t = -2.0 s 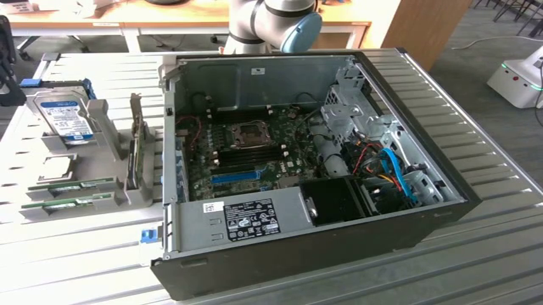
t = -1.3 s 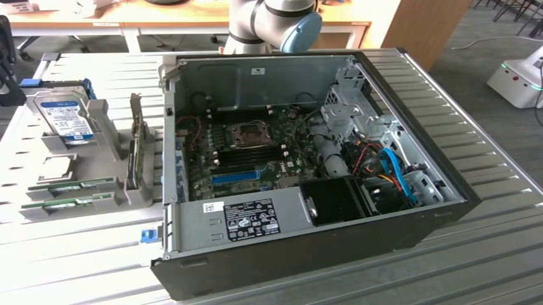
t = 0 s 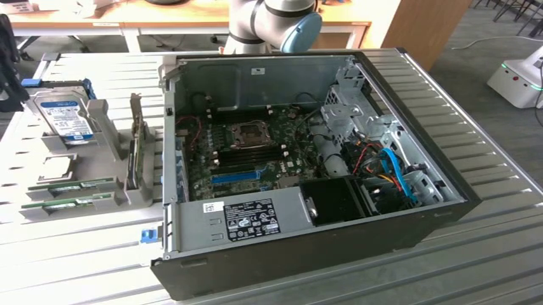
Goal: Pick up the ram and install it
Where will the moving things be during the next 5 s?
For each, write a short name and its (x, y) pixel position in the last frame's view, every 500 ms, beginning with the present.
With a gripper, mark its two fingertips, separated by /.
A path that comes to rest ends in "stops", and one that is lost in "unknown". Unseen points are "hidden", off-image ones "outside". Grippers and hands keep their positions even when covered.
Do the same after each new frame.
black robot gripper: (13, 110)/(24, 98) (16, 115)/(27, 103) (23, 124)/(32, 111) (31, 135)/(40, 122) (34, 139)/(43, 126) (37, 143)/(46, 130) (40, 147)/(49, 134) (44, 151)/(52, 138) (46, 154)/(55, 141) (49, 158)/(57, 145) (51, 161)/(59, 148)

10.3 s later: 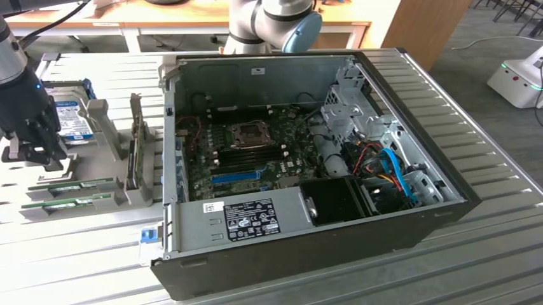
black robot gripper: (54, 170)/(61, 158) (53, 170)/(61, 158) (53, 171)/(61, 158) (53, 172)/(61, 159) (53, 173)/(60, 160) (53, 174)/(60, 162) (53, 176)/(59, 164) (53, 176)/(59, 164) (54, 177)/(61, 165) (56, 180)/(63, 167) (59, 183)/(64, 170)

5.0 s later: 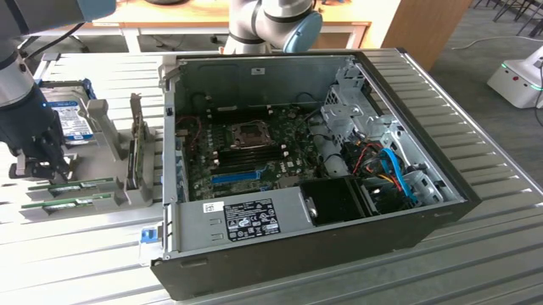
black robot gripper: (59, 183)/(64, 170) (60, 185)/(66, 172) (60, 186)/(66, 173) (60, 186)/(66, 173) (60, 188)/(65, 176) (59, 191)/(65, 178) (58, 194)/(64, 181) (57, 196)/(63, 183) stops

